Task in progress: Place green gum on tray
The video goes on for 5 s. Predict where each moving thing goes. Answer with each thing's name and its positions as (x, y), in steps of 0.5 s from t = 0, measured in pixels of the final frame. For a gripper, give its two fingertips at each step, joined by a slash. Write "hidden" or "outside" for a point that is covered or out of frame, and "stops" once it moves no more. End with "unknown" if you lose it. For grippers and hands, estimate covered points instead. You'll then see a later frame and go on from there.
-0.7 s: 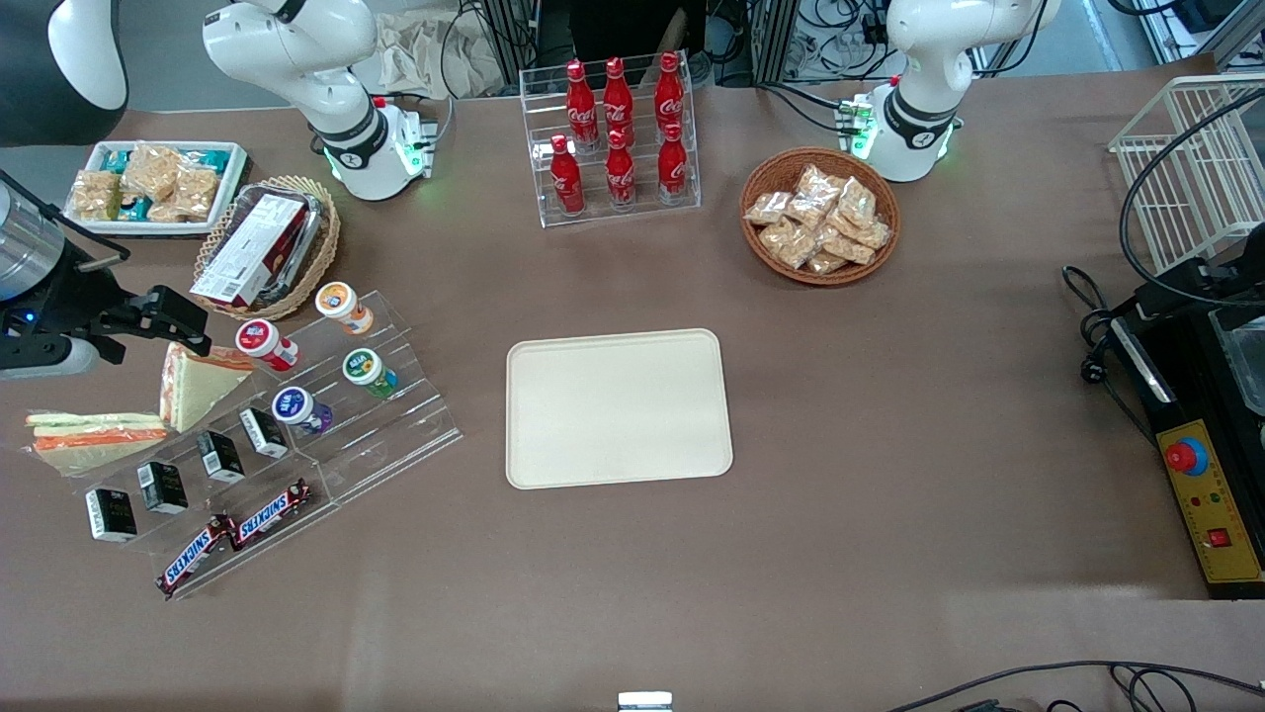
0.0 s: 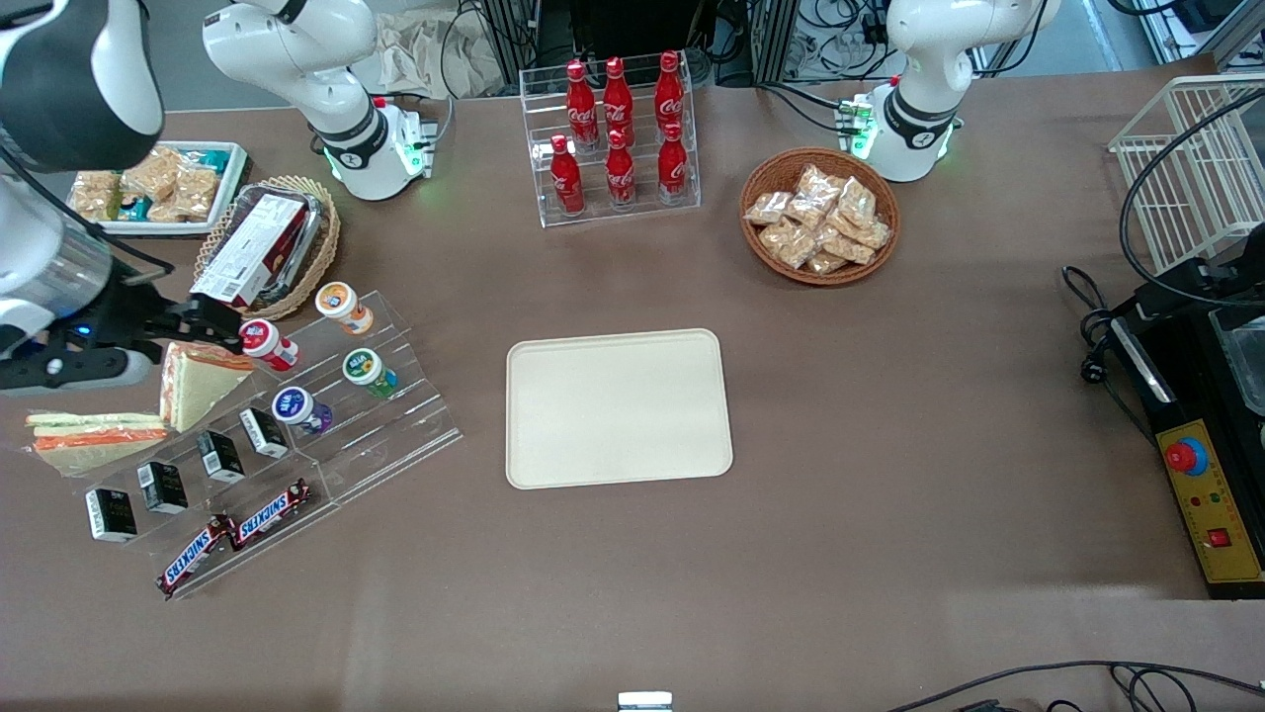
green gum container: (370, 370) (370, 370) (370, 370) (370, 370) (371, 371) (376, 376) (341, 368) (313, 357) (365, 347) (491, 352) (545, 368)
gripper: (163, 356)/(238, 347) (236, 380)/(302, 371) (295, 393)/(354, 385) (333, 382)/(388, 376) (339, 374)/(392, 369) (351, 373)/(385, 369) (336, 374)/(371, 371) (265, 347)/(307, 342) (343, 330)/(385, 334) (470, 341)/(508, 348) (526, 354)/(557, 360)

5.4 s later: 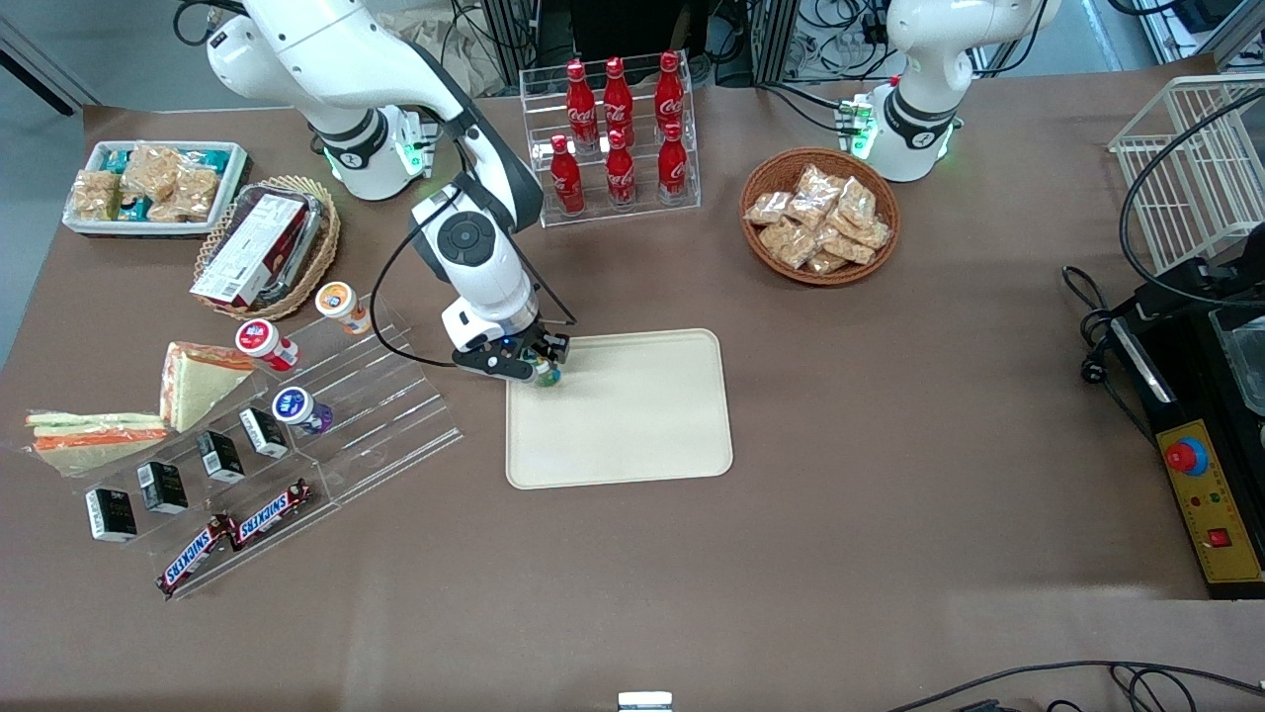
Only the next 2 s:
gripper: (526, 359)/(556, 366) (516, 360)/(563, 370) (508, 349)/(561, 361) (414, 286)/(482, 300) (237, 316)/(314, 318)

